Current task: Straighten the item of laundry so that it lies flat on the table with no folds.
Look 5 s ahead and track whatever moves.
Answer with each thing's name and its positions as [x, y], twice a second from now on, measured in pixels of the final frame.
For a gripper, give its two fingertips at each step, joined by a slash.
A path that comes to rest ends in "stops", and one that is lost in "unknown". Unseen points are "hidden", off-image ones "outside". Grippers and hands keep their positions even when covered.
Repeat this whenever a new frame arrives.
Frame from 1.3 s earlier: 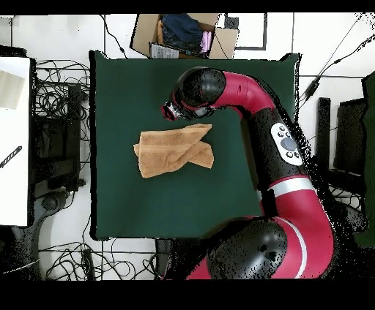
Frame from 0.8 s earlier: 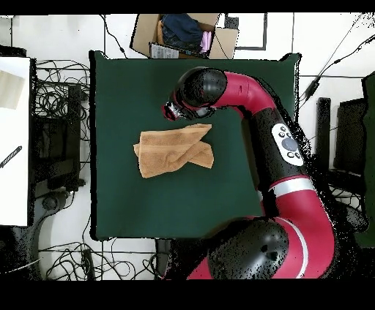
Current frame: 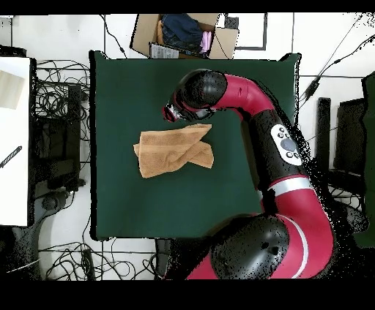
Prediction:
gripper: [168, 117]/[177, 110] [164, 119]/[173, 113] [162, 120]/[170, 113] [162, 120]/[170, 113] [162, 120]/[170, 114] [162, 116]/[170, 110] stops

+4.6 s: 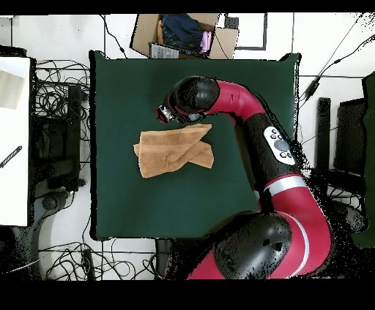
gripper: [160, 116]/[169, 110] [160, 117]/[168, 111] [159, 122]/[168, 115] [158, 127]/[166, 121] [157, 129]/[165, 122] [157, 129]/[165, 122] [157, 129]/[165, 122] [157, 129]/[165, 122] [157, 128]/[165, 122] [158, 128]/[166, 122] [162, 126]/[170, 120]

